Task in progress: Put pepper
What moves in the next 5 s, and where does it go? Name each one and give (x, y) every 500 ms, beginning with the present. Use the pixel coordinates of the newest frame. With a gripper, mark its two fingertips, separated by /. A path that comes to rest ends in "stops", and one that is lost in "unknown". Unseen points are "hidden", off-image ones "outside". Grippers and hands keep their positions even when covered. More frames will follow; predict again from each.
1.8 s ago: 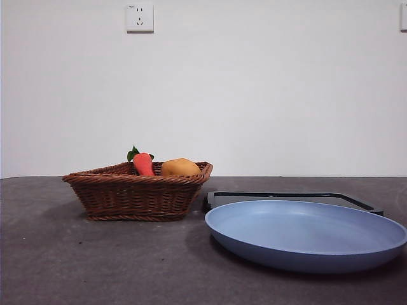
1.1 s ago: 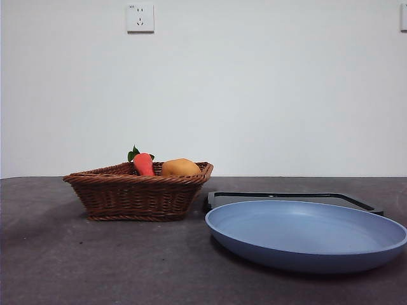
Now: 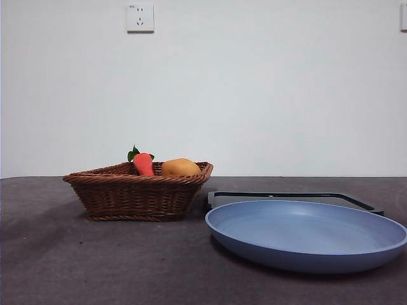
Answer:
blue plate: (306, 236) (306, 236) (305, 236) (320, 184) (331, 115) (336, 81) (336, 81) (336, 81) (323, 133) (305, 168) (298, 171)
green pepper: hidden hidden hidden hidden hidden hidden hidden (152, 171) (180, 117) (239, 130) (261, 155)
left gripper: outside outside outside (8, 76)/(36, 48) (81, 109)/(110, 95) (121, 163)/(150, 162) (123, 199)/(144, 200) (130, 187)/(144, 189) (160, 123)/(174, 125) (216, 136)/(232, 138) (232, 157)/(254, 159)
right gripper: outside (361, 200)/(399, 214) (368, 225)/(382, 231) (383, 175)/(391, 181) outside outside outside outside (387, 156)/(394, 161) (375, 164)/(382, 169) (368, 168)/(375, 172)

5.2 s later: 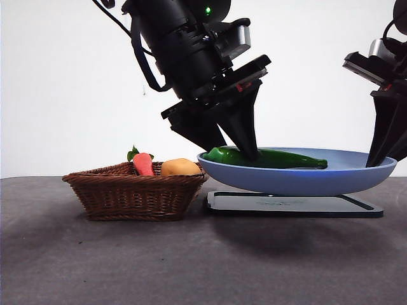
blue plate: (297, 171) (299, 159) (292, 173) (292, 192) (293, 195) stops
green pepper: (262, 159) (276, 150) (282, 167) (282, 187) (284, 189) stops
left gripper: (230, 159)/(256, 160) (206, 39)/(229, 24) outside outside outside outside outside outside outside outside outside
right gripper: (368, 167)/(375, 172) (366, 157)/(372, 160) (346, 171)/(351, 176) (344, 178)/(353, 182) (351, 119)/(372, 128) outside outside outside outside outside outside

